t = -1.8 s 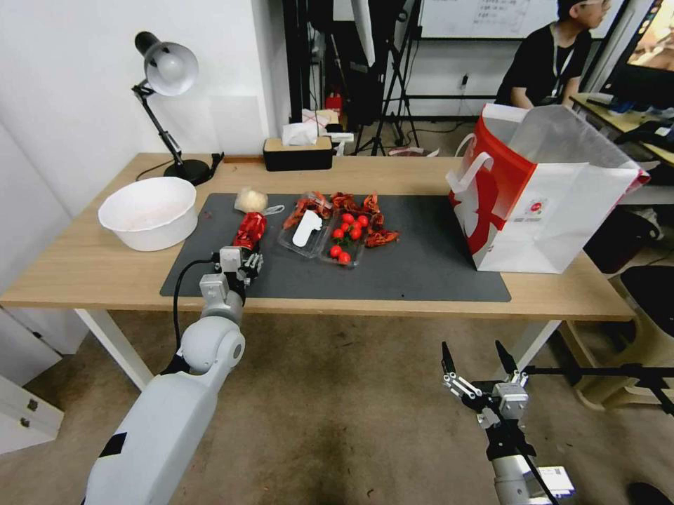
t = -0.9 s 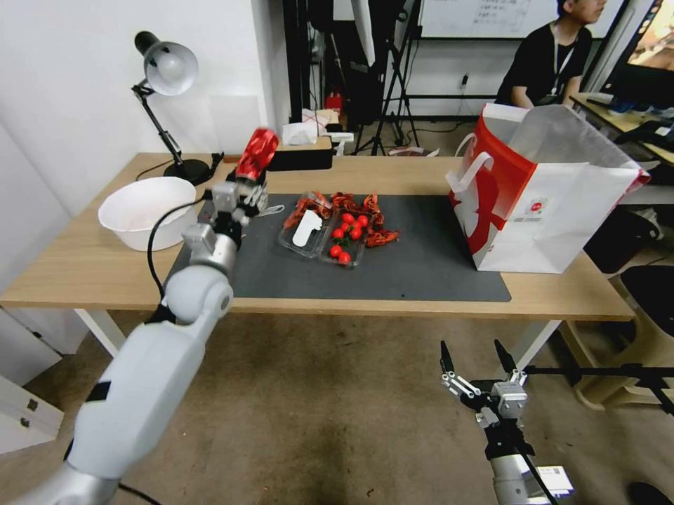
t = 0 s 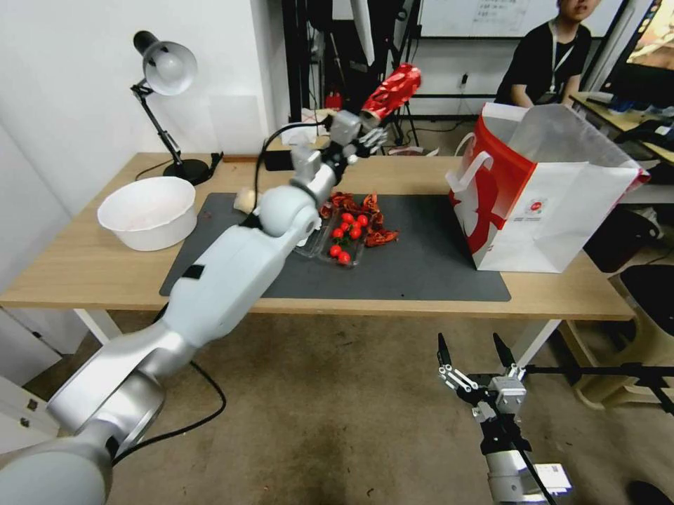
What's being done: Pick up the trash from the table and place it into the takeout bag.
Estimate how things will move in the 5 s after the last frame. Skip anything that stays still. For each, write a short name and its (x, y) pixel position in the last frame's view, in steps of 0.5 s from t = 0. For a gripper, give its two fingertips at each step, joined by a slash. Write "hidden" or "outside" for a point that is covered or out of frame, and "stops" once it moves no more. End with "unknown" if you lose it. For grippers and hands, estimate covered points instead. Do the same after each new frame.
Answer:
crushed red can: (392, 93) (475, 97) (520, 101) (543, 118) hidden hidden hidden hidden hidden hidden hidden
robot's left gripper: (345, 117)/(368, 126) (448, 98)/(467, 116) (511, 90)/(525, 115) (521, 86)/(540, 127) (458, 89)/(491, 131) (365, 107)/(408, 129) (289, 150)/(333, 155) (235, 188)/(282, 189) (207, 227)/(255, 225) (187, 265)/(236, 259) (187, 292)/(237, 285)

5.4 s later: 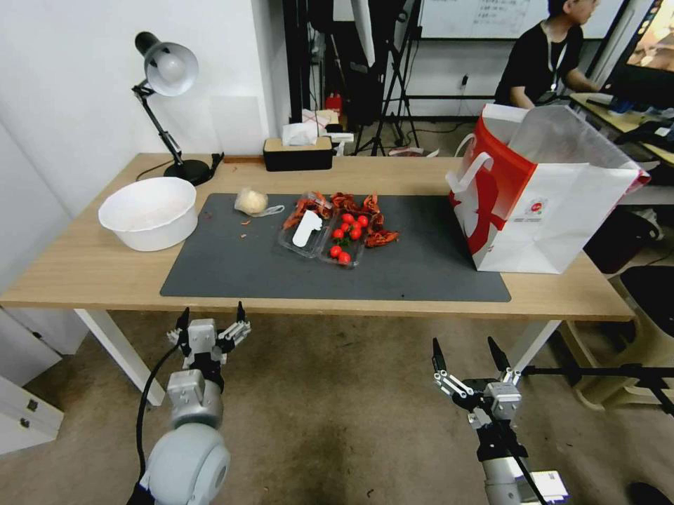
robot's left gripper: (190, 308)/(240, 302) (190, 314)/(242, 308) (185, 311)/(237, 304) (191, 269)/(239, 265) (213, 208)/(256, 209) (228, 195)/(268, 196) (243, 185)/(282, 188) (239, 186)/(275, 190) (230, 199)/(265, 200) (233, 208)/(263, 206) (238, 201)/(252, 200)

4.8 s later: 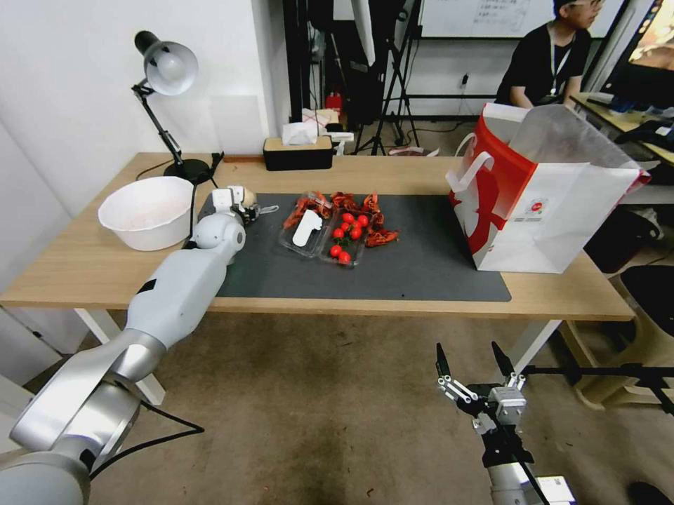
beige bun in plastic wrap: (242, 200) (239, 184) (267, 143) (369, 98) (471, 73) (526, 88) (542, 113) (543, 126) hidden hidden hidden
robot's left gripper: (236, 204)/(254, 203) (244, 197)/(247, 197) (258, 172)/(258, 172) (369, 91)/(369, 91) (495, 87)/(496, 87) (533, 109)/(533, 109) (526, 134)/(526, 135) (529, 128)/(534, 147) (515, 102)/(532, 145) (480, 80)/(525, 107) (377, 113)/(422, 121)

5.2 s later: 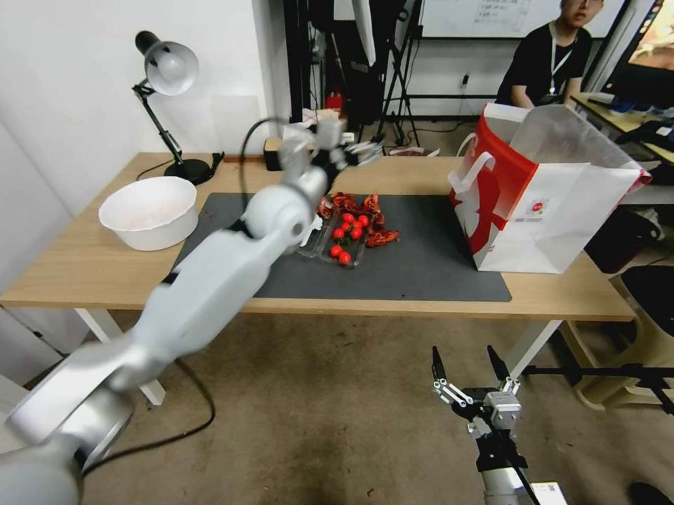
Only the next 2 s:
robot's left gripper: (339, 129)/(382, 134) (255, 186)/(300, 195) (208, 256)/(257, 260) (191, 300)/(241, 301) (192, 308)/(241, 310)
robot's right gripper: (487, 347)/(435, 349) (490, 343)/(437, 345) (496, 336)/(441, 338) (508, 324)/(452, 322) (507, 320)/(452, 317)

